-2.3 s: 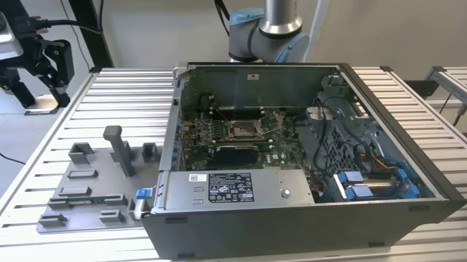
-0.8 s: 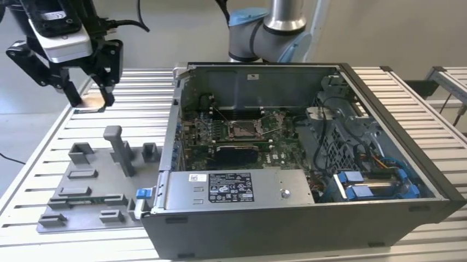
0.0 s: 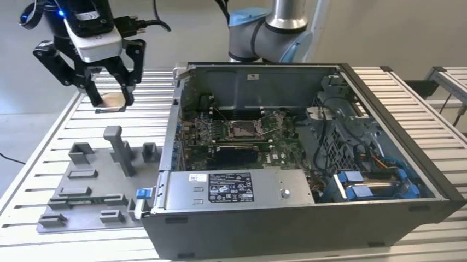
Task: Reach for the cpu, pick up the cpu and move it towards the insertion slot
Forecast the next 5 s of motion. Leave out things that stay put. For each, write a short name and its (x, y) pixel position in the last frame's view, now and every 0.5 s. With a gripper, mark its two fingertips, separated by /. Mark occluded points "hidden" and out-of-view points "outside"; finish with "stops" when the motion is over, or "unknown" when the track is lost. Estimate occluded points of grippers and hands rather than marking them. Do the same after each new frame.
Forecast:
square CPU chip: (111, 102) (127, 102) (142, 101) (158, 101) (172, 101) (186, 101) (200, 100) (214, 100) (227, 99) (242, 98) (255, 98)
black two-finger gripper: (98, 103)/(129, 101) (113, 102)/(145, 101) (127, 102)/(160, 101) (142, 102)/(175, 100) (157, 102)/(189, 100) (171, 101)/(203, 100) (185, 101)/(216, 100) (199, 101)/(230, 100) (213, 101)/(244, 99) (227, 100)/(257, 99) (240, 100)/(270, 98)

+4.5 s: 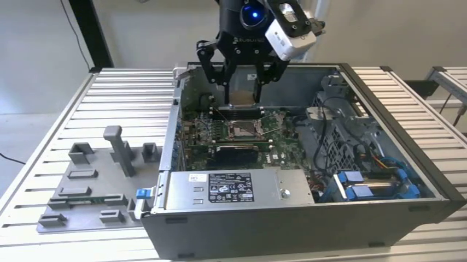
square CPU chip: (242, 98) (255, 98) (263, 98) (267, 98) (265, 95) (262, 92) (260, 89) (257, 87) (255, 87) stops
black two-finger gripper: (227, 100)/(257, 99) (240, 100)/(270, 98) (248, 99)/(278, 98) (252, 99)/(282, 98) (250, 96)/(279, 95) (248, 93)/(277, 92) (246, 90)/(274, 89) (244, 88)/(272, 87) (242, 87)/(270, 87) stops

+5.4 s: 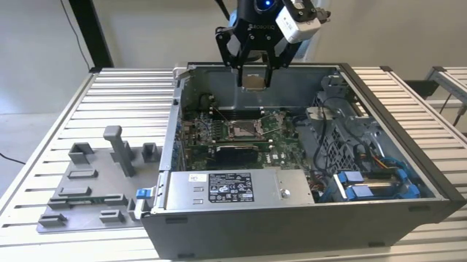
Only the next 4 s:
square CPU chip: (253, 83) (253, 79) (251, 75) (250, 70) (250, 67) (253, 66) (255, 65) (254, 63) (253, 61)
black two-finger gripper: (239, 84)/(267, 84) (239, 80)/(266, 80) (238, 76)/(264, 76) (237, 70)/(263, 70) (238, 67)/(263, 67) (240, 67)/(265, 67) (242, 66)/(267, 66) (242, 63)/(266, 63) (242, 62)/(266, 62)

